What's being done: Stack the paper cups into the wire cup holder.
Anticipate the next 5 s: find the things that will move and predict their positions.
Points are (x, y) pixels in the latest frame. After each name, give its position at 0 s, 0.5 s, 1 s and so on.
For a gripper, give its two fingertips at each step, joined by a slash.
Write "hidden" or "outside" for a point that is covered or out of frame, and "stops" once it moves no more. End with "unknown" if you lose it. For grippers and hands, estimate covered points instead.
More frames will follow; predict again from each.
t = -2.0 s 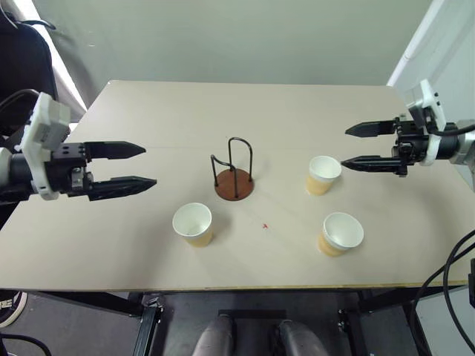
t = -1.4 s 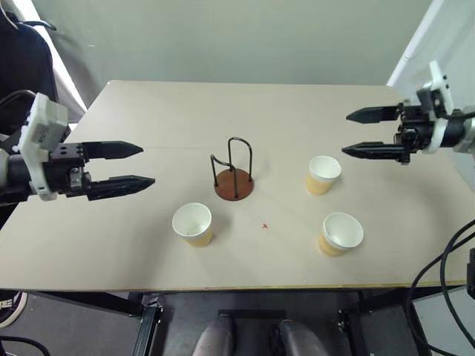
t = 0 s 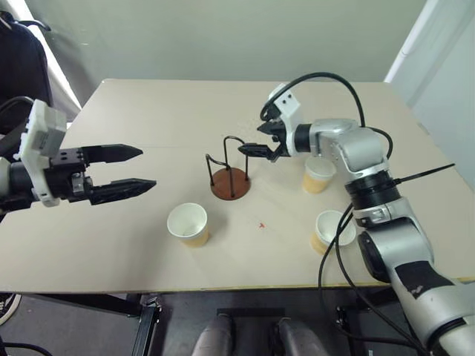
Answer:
wire cup holder with wooden base: (229, 173) (229, 173) (230, 174) (240, 192) (251, 210) (259, 225) stops
left gripper: (143, 152)/(157, 182) (144, 156)/(158, 186) (144, 159)/(159, 189) (146, 157)/(160, 187) (148, 154)/(161, 185) (149, 153)/(162, 183) (148, 154)/(161, 185) (150, 148)/(157, 183) (180, 168)/(179, 209) (183, 190)/(181, 230) (181, 188)/(181, 228)
right gripper: (256, 129)/(237, 148) (249, 136)/(240, 147) (243, 142)/(241, 145) (252, 158)/(249, 162) (260, 174)/(258, 178) (266, 186)/(264, 191) (271, 183)/(266, 200) (289, 133)/(283, 162) (332, 188)/(337, 227) (330, 219)/(335, 258) (327, 246)/(328, 264)

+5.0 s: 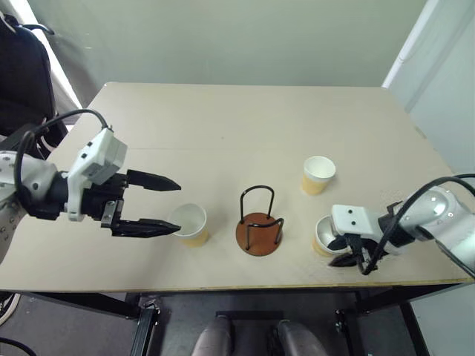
yellow and white paper cup: (333, 235) (324, 197) (285, 183) (271, 188) (261, 214) (258, 219) (256, 219) (255, 219) (254, 219) stops
yellow and white paper cup: (318, 175) (315, 175) (315, 175) hidden (317, 175) (316, 175) (316, 175) (315, 173) (301, 164) (281, 160) (259, 184)
yellow and white paper cup: (189, 225) (189, 225) (189, 225) (189, 225) (189, 225) (187, 225) (185, 226) (184, 226) (182, 227) (178, 228) (178, 228)
left gripper: (181, 188)/(181, 228) (179, 188)/(180, 228) (178, 186)/(179, 226) (176, 188)/(178, 227) (175, 186)/(178, 226) (174, 185)/(177, 225) (171, 186)/(175, 225) (169, 186)/(174, 225) (162, 158)/(164, 203) (156, 174)/(154, 220) (157, 177)/(156, 221)
right gripper: (327, 246)/(328, 264) (341, 195)/(332, 210) (296, 183)/(288, 198) (282, 189)/(276, 203) (296, 143)/(297, 176) (318, 144)/(318, 174) (319, 166)/(320, 186) (320, 176)/(317, 186) (316, 163)/(307, 179) (310, 154)/(296, 180) (278, 182)/(267, 201)

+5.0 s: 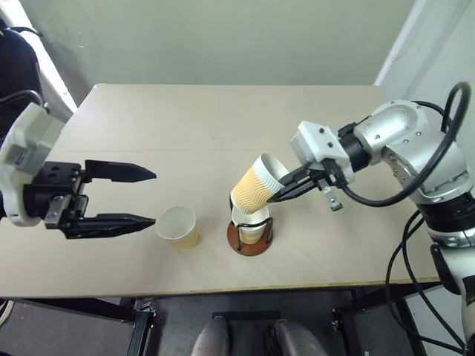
yellow and white paper cup: (259, 184) (262, 197) (250, 215) (255, 217) (251, 217) (251, 217) (252, 217) (258, 217) stops
yellow and white paper cup: (178, 228) (178, 228) (178, 228) (183, 228) (178, 229) (181, 228) (198, 209) (258, 142) (260, 177) (261, 191) (263, 212)
left gripper: (157, 177)/(156, 221) (158, 179)/(158, 223) (159, 182)/(159, 226) (180, 206)/(174, 249) (192, 228)/(182, 267) (194, 230)/(190, 254) (201, 213)/(204, 222) (254, 141)/(261, 158) (259, 181)/(262, 194) (259, 195)/(260, 208) (281, 188)/(251, 227)
right gripper: (278, 182)/(267, 201) (277, 196)/(269, 213) (259, 194)/(273, 228) (350, 150)/(373, 191) (355, 140)/(372, 184) (353, 138)/(365, 181) (354, 135)/(364, 179) (358, 134)/(367, 179) (360, 135)/(364, 179) stops

